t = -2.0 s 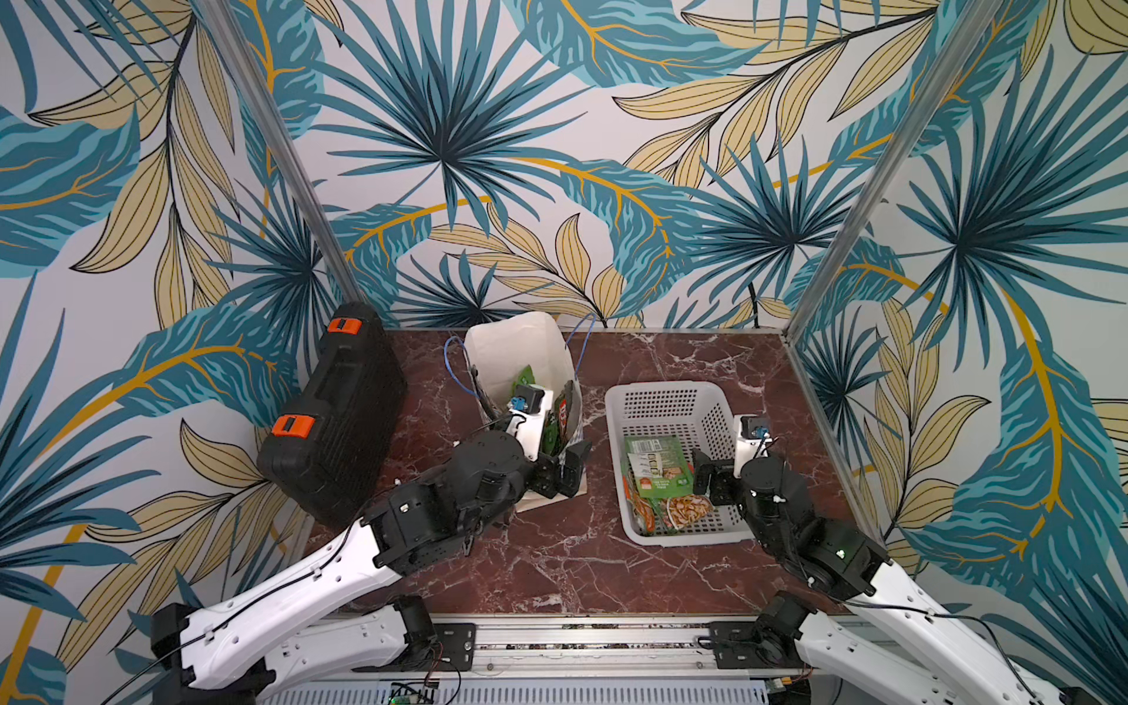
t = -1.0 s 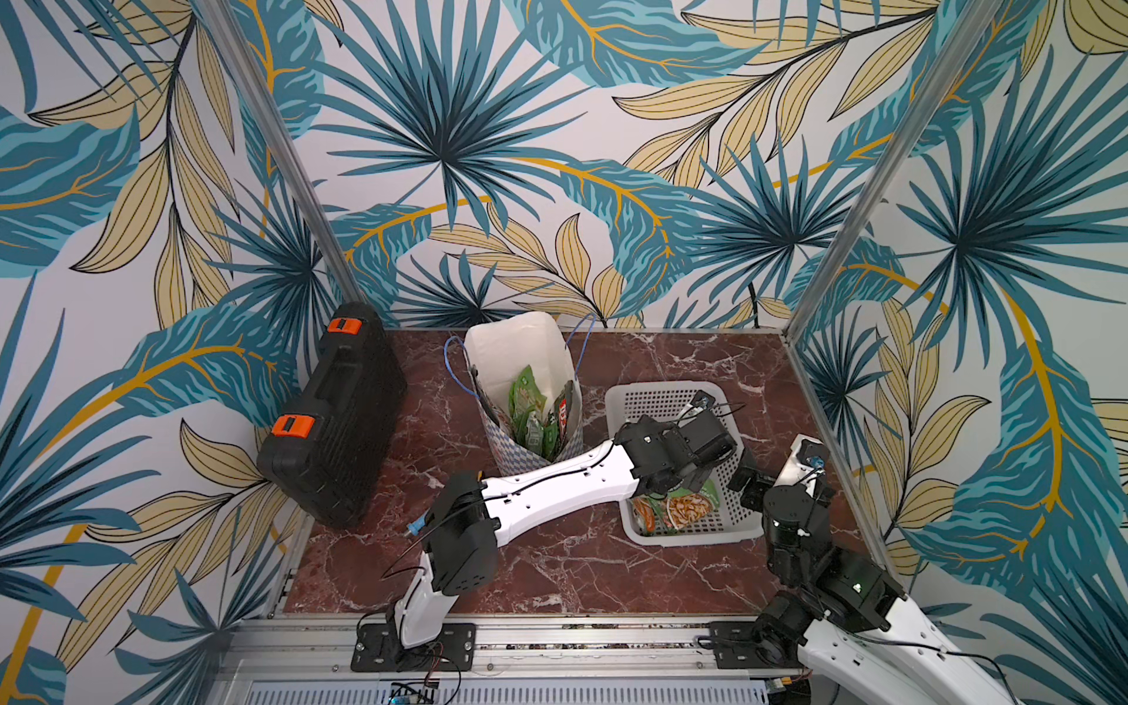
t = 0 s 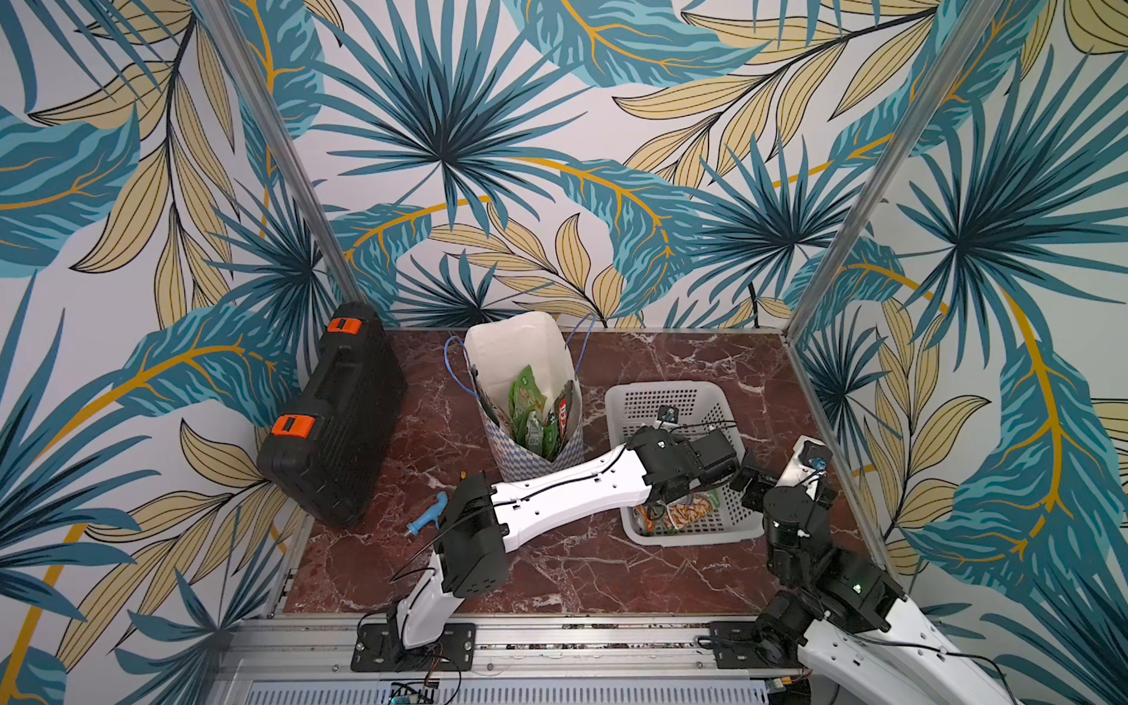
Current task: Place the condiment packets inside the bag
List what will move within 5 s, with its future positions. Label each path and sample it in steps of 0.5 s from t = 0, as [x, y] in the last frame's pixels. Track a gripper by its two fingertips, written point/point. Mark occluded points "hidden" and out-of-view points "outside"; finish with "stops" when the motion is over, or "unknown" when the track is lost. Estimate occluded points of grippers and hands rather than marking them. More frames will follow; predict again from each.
orange and green condiment packet: [649, 499] [649, 499] [649, 499] [652, 488] hidden [665, 360] [604, 349] [532, 366] [545, 413] stops
left gripper: [670, 483]/[656, 511] [650, 490]/[649, 520] [645, 493]/[647, 522] [652, 492]/[656, 508] [671, 468]/[673, 479] [667, 405]/[667, 413] [602, 373]/[600, 380] [540, 379]/[538, 390] [557, 397]/[547, 419] [526, 441]/[515, 465] [490, 480]/[482, 505]
right gripper: [745, 453]/[735, 476] [760, 453]/[745, 478] [761, 455]/[747, 478] [761, 455]/[747, 478] [759, 455]/[745, 478] [752, 453]/[739, 478] [746, 452]/[733, 475] [735, 448]/[723, 473] [715, 451]/[708, 476] [687, 459]/[688, 482] [661, 461]/[664, 484]

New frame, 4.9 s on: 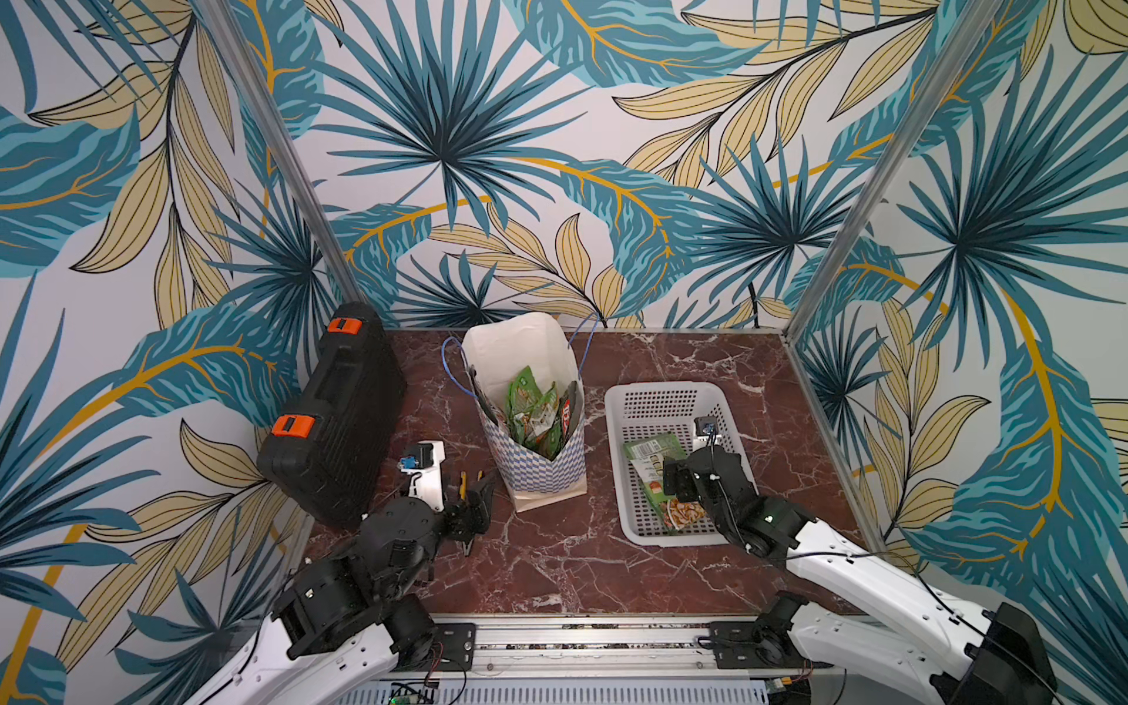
green and white condiment packet: [665, 469] [665, 469] [665, 469] [664, 469] [663, 466] [673, 452] [683, 435] [697, 408] [673, 396] [618, 397] [564, 398]
right gripper: [666, 460]/[668, 483] [641, 465]/[650, 488] [654, 461]/[662, 484] [662, 454]/[671, 476] [643, 468]/[656, 487] [661, 457]/[669, 466] [674, 448]/[680, 453] [697, 430]/[700, 436] [678, 415]/[680, 421] [622, 406]/[624, 412] [566, 397]/[567, 402]

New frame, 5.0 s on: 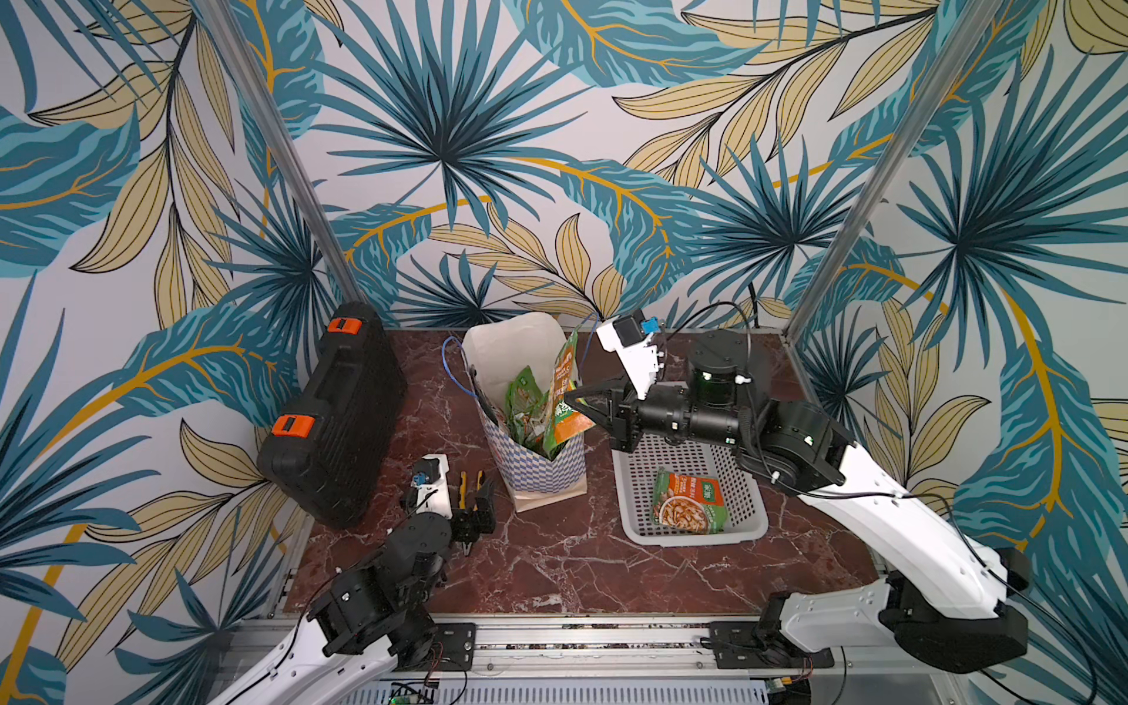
white perforated plastic basket: [684, 464] [684, 464] [684, 464] [684, 464] [684, 464] [684, 464] [684, 464] [682, 451] [684, 442] stops
green and white condiment packet: [564, 398] [535, 407] [521, 413] stops
green packet with orange label: [689, 502] [689, 502] [689, 502] [689, 502] [689, 502] [689, 503] [691, 504] [685, 490] [685, 476] stops
right gripper: [566, 397]/[567, 402] [542, 390]/[545, 396] [537, 389]/[548, 408] [596, 423]/[608, 446] [637, 451]/[647, 474] [659, 463]/[666, 487] [648, 485]/[658, 508] [642, 476]/[654, 497] [645, 459]/[658, 478] [642, 459]/[657, 478] [656, 464]/[663, 472]

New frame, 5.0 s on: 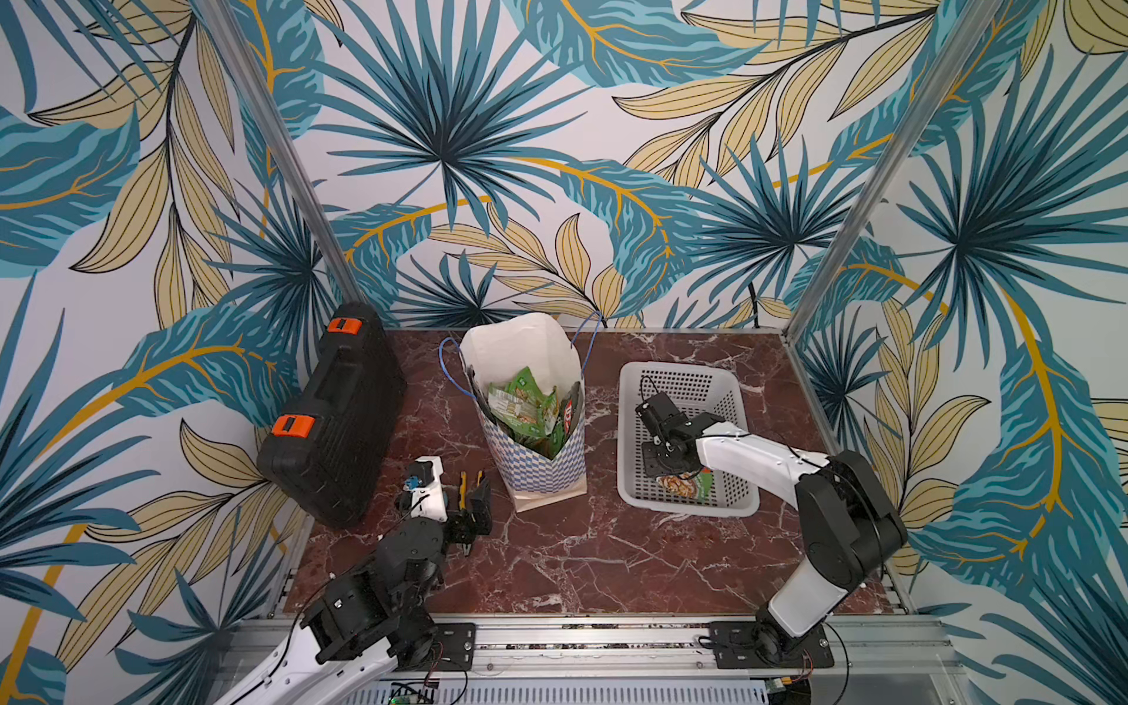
green packet with orange label: [682, 472] [678, 433] [673, 414] [643, 388] [575, 378] [519, 377] [515, 386] [522, 408] stops
left gripper: [488, 483]/[483, 509] [488, 483]/[483, 509] [488, 483]/[483, 509] [488, 483]/[483, 509] [488, 483]/[483, 509] [488, 483]/[483, 509] [488, 483]/[483, 509] [488, 483]/[483, 509] [481, 477]/[477, 504] [463, 462]/[463, 490] [469, 375]/[474, 400]
right gripper: [656, 464]/[663, 472] [665, 437]/[668, 445] [663, 414]/[665, 421] [640, 393]/[641, 398] [574, 382]/[576, 387] [519, 379]/[521, 384] [508, 378]/[509, 383] [502, 375]/[506, 385] [521, 370]/[530, 385] [561, 351]/[569, 365] [583, 330]/[590, 345]

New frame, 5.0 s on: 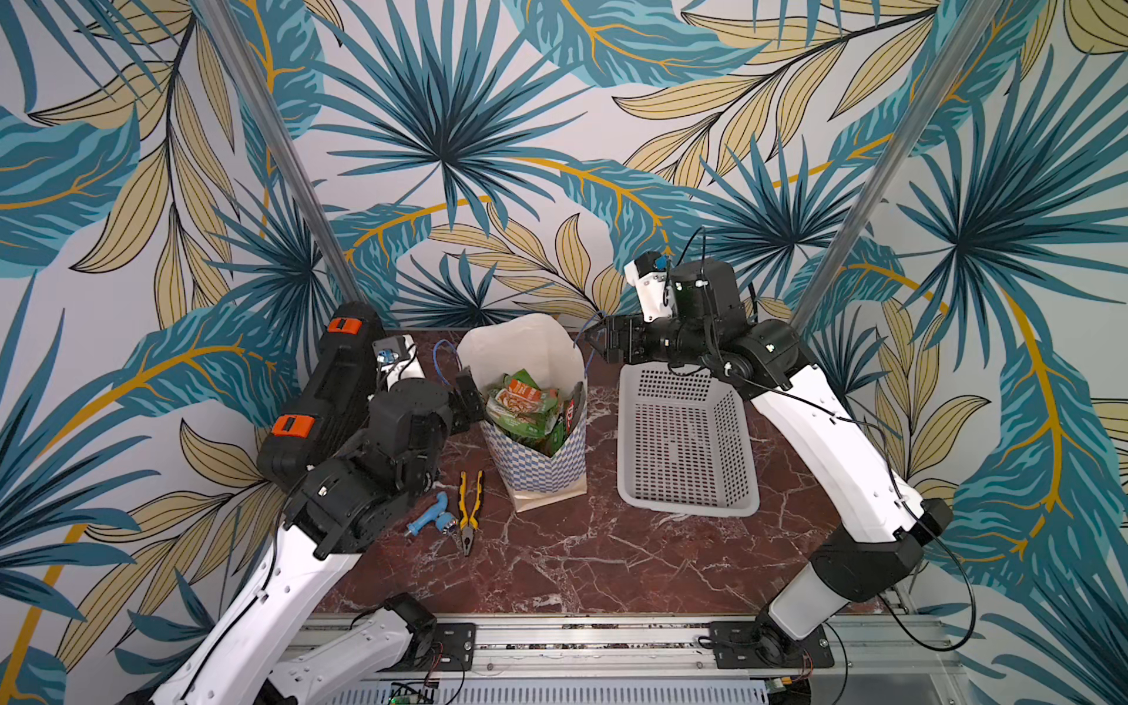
patterned paper bag with blue handles: [527, 409] [529, 409] [542, 393] [574, 384] [591, 401] stops
green and white condiment packet: [520, 419] [521, 419] [534, 403] [570, 391] [589, 408] stops
green packet with orange label: [525, 402] [525, 402] [537, 384] [572, 372] [589, 391] stops
left gripper: [469, 375]/[474, 400] [468, 353]/[469, 366] [512, 316]/[512, 323] [569, 300]/[569, 305] [590, 317]/[589, 323] [598, 317]/[596, 324] [556, 348]/[551, 364] [492, 416]/[487, 440] [479, 462]/[476, 484] [470, 454]/[469, 473] [462, 444]/[462, 462]
right gripper: [583, 330]/[590, 345] [585, 318]/[588, 327] [587, 297]/[589, 302] [597, 298]/[599, 304] [608, 326]/[610, 332] [606, 321]/[610, 328] [638, 349]/[644, 364] [685, 400]/[695, 425] [697, 450]/[705, 474] [709, 456]/[709, 477] [719, 446]/[716, 465]

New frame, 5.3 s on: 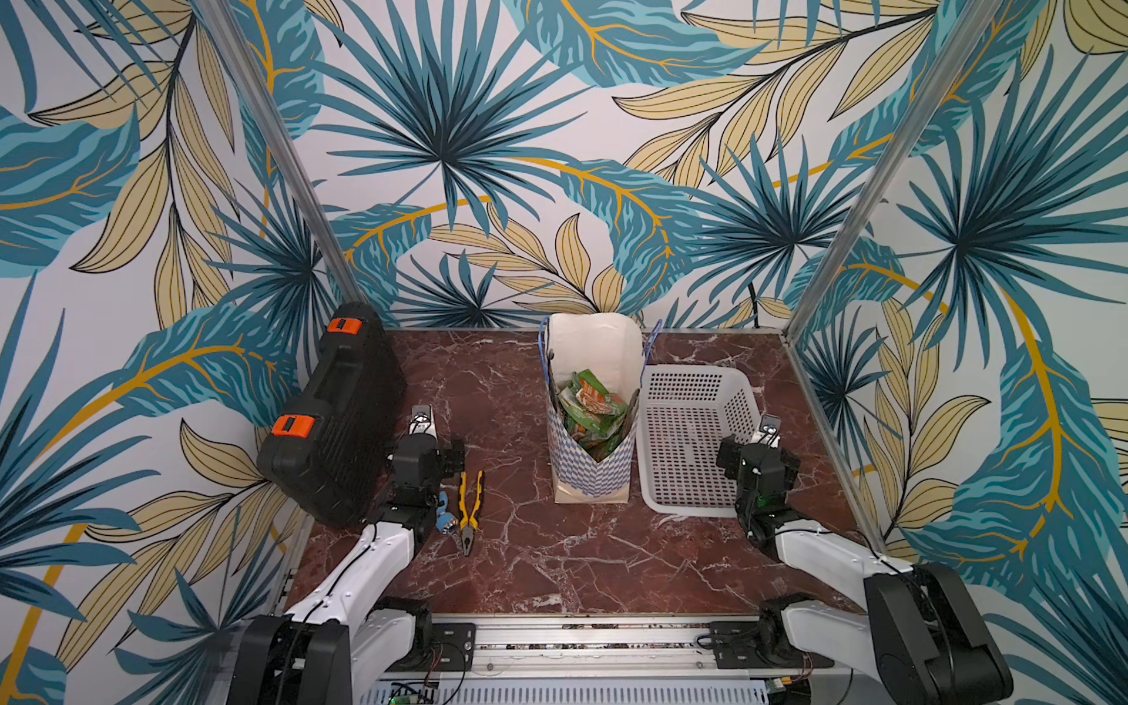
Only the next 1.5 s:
right gripper: [724, 439]/[721, 456] [717, 429]/[713, 447] [711, 421]/[707, 438] [712, 418]/[708, 436]

